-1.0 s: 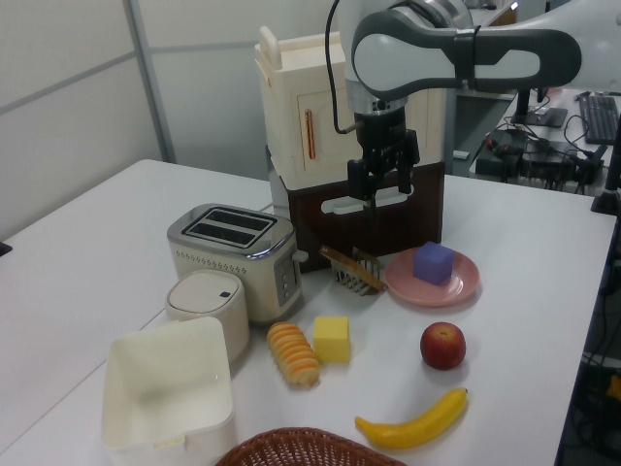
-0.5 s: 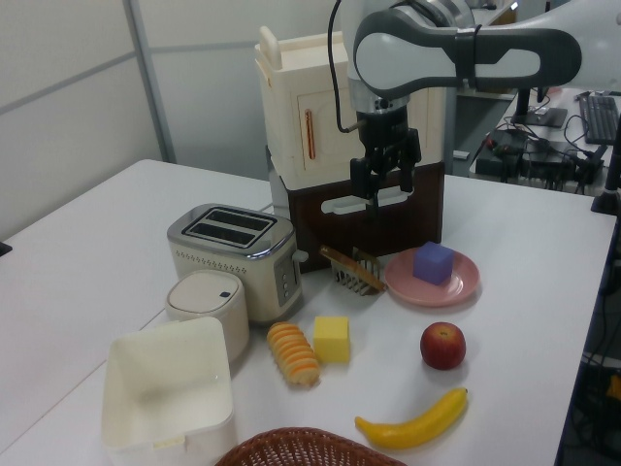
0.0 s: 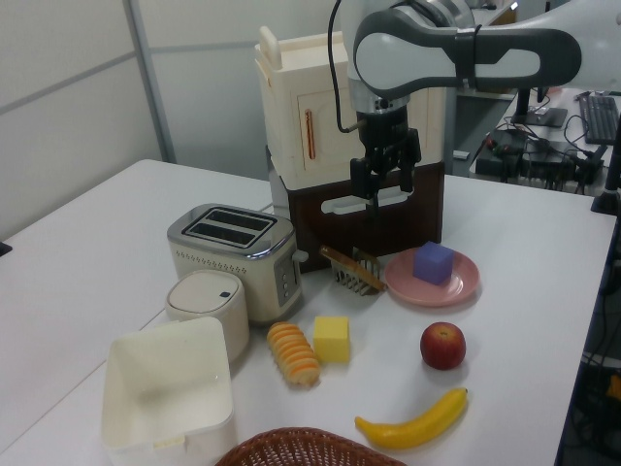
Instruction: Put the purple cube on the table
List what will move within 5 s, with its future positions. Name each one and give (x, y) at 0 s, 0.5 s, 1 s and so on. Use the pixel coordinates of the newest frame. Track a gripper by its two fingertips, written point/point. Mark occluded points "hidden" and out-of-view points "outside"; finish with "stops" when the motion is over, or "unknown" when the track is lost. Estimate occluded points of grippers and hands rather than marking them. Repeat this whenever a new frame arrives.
gripper: (406, 192)/(375, 215) (409, 190)/(377, 212) (418, 191)/(385, 212) (419, 209)/(386, 227) (442, 219)/(409, 236) (443, 239)/(412, 258) (447, 239)/(416, 259) (443, 242)/(414, 262) (448, 242)/(419, 262) (451, 242)/(422, 263) (449, 255)/(432, 270)

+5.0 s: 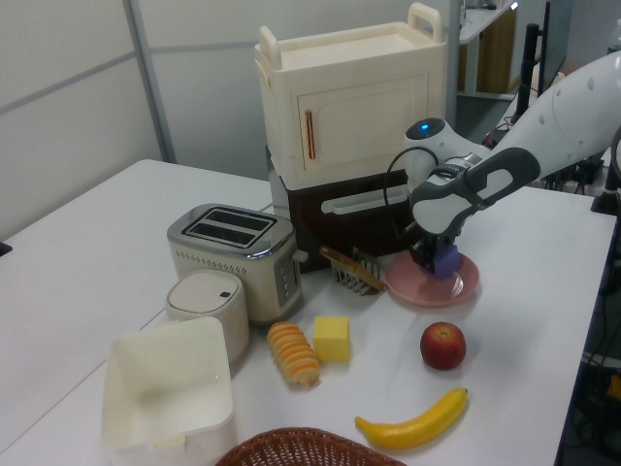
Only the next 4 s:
purple cube: (440, 260) (437, 256) (422, 242) (402, 267) (395, 285) (392, 292) (394, 305) (396, 312) (396, 312)
gripper: (449, 255)/(432, 270) (447, 251)/(430, 266) (432, 236)/(414, 251) (409, 259)/(391, 275) (403, 280)/(386, 298) (399, 285)/(382, 304) (402, 277)/(374, 308) (400, 269)/(371, 299) (399, 225)/(367, 253)

